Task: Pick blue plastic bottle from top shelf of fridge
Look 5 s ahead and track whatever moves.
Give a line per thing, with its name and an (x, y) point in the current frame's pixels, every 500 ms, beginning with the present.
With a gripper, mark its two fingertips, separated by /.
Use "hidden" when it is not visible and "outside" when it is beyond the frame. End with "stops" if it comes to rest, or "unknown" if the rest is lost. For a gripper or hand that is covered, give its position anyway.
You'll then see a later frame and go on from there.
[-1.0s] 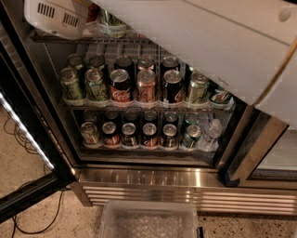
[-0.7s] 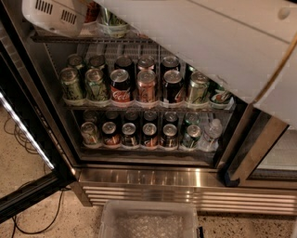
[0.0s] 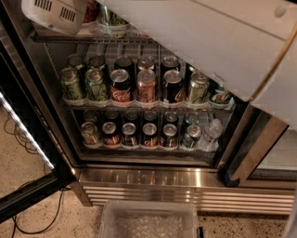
robot gripper: (34, 7)/(68, 2) (35, 8)/(68, 2) (34, 9)/(68, 3) (34, 10)/(68, 3) (35, 11)/(68, 3) (35, 11)/(67, 4) (34, 11)/(66, 5) (34, 11)/(65, 5) (32, 12)/(61, 5) (30, 12)/(59, 4) (32, 10)/(59, 3)

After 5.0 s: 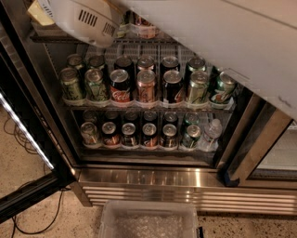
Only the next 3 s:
blue plastic bottle: hidden hidden (52, 6) (53, 4) (60, 3) (69, 5) (79, 6)
robot gripper: (32, 10)/(59, 3) (32, 8)/(60, 2) (34, 2)/(62, 0) (36, 0)/(64, 0) (45, 3)/(70, 0) (58, 8)/(80, 1) (71, 12)/(89, 1)

